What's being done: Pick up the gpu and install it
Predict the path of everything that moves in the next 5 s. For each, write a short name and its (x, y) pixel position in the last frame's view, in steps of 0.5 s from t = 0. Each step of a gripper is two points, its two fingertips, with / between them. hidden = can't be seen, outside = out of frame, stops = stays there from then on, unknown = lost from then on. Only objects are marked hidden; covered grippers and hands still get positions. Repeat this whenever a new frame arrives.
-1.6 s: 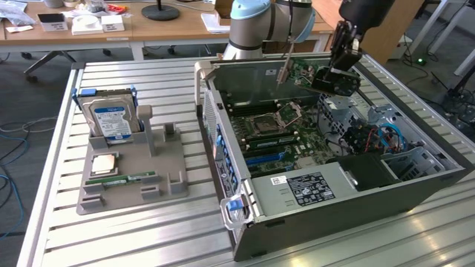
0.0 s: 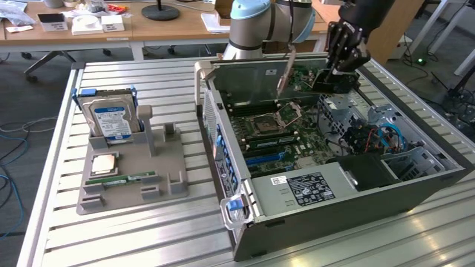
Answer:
graphics card: (321, 79) (321, 80) (321, 80) (321, 81) (320, 82) (319, 83) (318, 85) (316, 85) (314, 85) (311, 86) (310, 86)
gripper: (327, 76)/(329, 81) (326, 77)/(329, 81) (326, 77)/(330, 82) (326, 77)/(330, 82) (326, 78)/(330, 83) (326, 79)/(330, 84) (325, 80)/(329, 85) (323, 80)/(327, 85) (320, 81)/(324, 86) (317, 81)/(321, 86) (316, 82)/(319, 86)

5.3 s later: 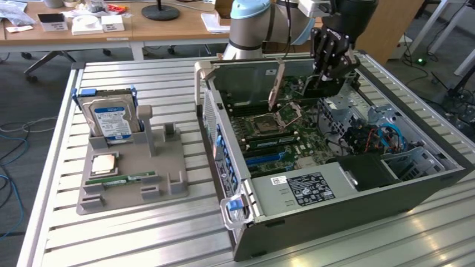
gripper: (315, 82)/(319, 87) (315, 83)/(319, 88) (315, 83)/(319, 88) (315, 84)/(319, 89) (314, 87)/(317, 92) (313, 88)/(317, 93) (313, 88)/(316, 93) (311, 88)/(314, 93) stops

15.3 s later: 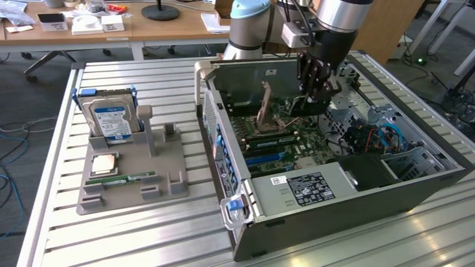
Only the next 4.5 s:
graphics card: (295, 107) (294, 108) (294, 109) (294, 110) (294, 111) (294, 112) (294, 112) (294, 114) (293, 116) (292, 117)
gripper: (302, 102)/(305, 107) (301, 104)/(305, 109) (301, 104)/(304, 109) (301, 105)/(304, 110) (301, 106)/(304, 111) (300, 107)/(304, 112) (301, 108)/(304, 113) (301, 110)/(304, 115) stops

